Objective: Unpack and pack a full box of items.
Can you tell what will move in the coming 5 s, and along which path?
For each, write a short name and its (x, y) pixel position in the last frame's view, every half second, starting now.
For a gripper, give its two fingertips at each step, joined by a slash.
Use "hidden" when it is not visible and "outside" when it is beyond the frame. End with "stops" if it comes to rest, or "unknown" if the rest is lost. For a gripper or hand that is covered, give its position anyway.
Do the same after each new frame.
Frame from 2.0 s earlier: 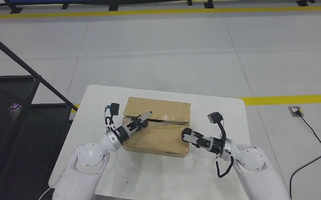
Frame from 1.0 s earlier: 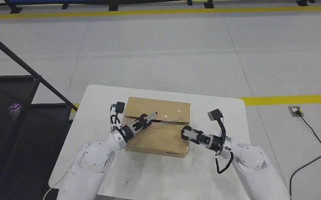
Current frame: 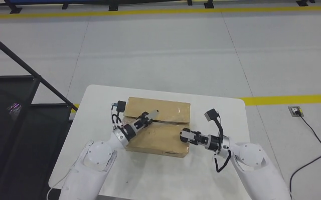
clear tape strip: (155, 124) (155, 125) (155, 126) (155, 126) (154, 125) (152, 124) (149, 123) (145, 121) (141, 119) (140, 119) (138, 120)
robot's left gripper: (149, 115)/(157, 110) (156, 121)/(163, 117) (154, 120)/(158, 117) (141, 117)/(139, 114) (137, 118)/(132, 114) (135, 118)/(131, 112) (136, 119)/(132, 112) (134, 119)/(131, 110) (122, 111)/(111, 105) (112, 119)/(99, 113) (117, 135)/(96, 134)
robot's right gripper: (182, 132)/(181, 132) (182, 131)/(181, 134) (176, 127)/(181, 134) (170, 127)/(178, 133) (175, 127)/(179, 130) (172, 122)/(172, 122) (164, 118)/(165, 118) (155, 118)/(155, 118) (152, 115)/(152, 115) (147, 113)/(148, 113) (143, 112)/(144, 112)

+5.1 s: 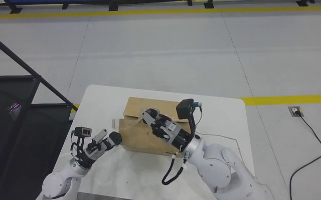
clear tape strip: (137, 120) (136, 118) (138, 112) (139, 110) (132, 113) (128, 116) (125, 121) (123, 125) (123, 125) (127, 119) (128, 120)
robot's left gripper: (120, 134)/(103, 130) (123, 132)/(112, 124) (109, 124)/(85, 119) (116, 124)/(100, 114) (117, 123)/(101, 111) (122, 117)/(105, 103) (117, 113)/(94, 100) (127, 113)/(107, 97) (127, 115)/(110, 99) (128, 118)/(113, 102) (129, 113)/(118, 100)
robot's right gripper: (142, 113)/(143, 112) (139, 117)/(139, 117) (143, 111)/(143, 110) (138, 113)/(139, 113) (135, 123)/(135, 123) (132, 130)/(132, 129) (137, 132)/(137, 131) (126, 140)/(126, 139) (126, 135)/(126, 135) (128, 131)/(128, 131) (127, 135)/(127, 134)

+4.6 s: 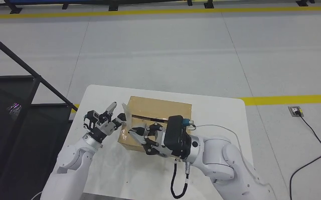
clear tape strip: (128, 118) (127, 121) (127, 123) (125, 119) (128, 113) (136, 109) (143, 108) (149, 111) (152, 116) (154, 120) (155, 122)
robot's left gripper: (127, 116)/(113, 101) (130, 114)/(118, 100) (129, 107)/(127, 105) (121, 107)/(113, 100) (115, 108)/(106, 101) (118, 111)/(110, 103) (120, 111)/(112, 102) (114, 112)/(103, 99) (119, 107)/(103, 96) (131, 109)/(121, 96) (134, 111)/(127, 98)
robot's right gripper: (128, 132)/(128, 131) (127, 136)/(127, 135) (127, 138)/(127, 137) (134, 125)/(134, 124) (144, 109)/(144, 109) (155, 106)/(156, 106) (168, 101)/(168, 101) (176, 108)/(177, 108) (179, 117)/(179, 117) (179, 120)/(180, 120) (174, 123)/(185, 119)

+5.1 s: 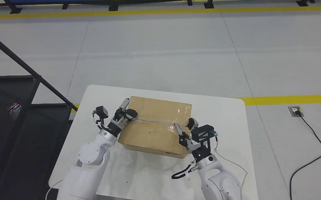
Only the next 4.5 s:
robot's left gripper: (134, 111)/(128, 98) (135, 112)/(127, 99) (121, 108)/(107, 97) (114, 115)/(100, 104) (120, 117)/(108, 105) (121, 117)/(109, 106) (122, 120)/(112, 108) (122, 118)/(111, 106) (126, 114)/(112, 105) (129, 114)/(120, 102)
robot's right gripper: (172, 125)/(190, 119) (169, 128)/(197, 117) (149, 121)/(159, 118) (147, 119)/(147, 118) (148, 118)/(149, 118) (152, 118)/(152, 118) (159, 120)/(159, 120) (177, 124)/(177, 124) (185, 126)/(186, 126) (184, 126)/(184, 126)

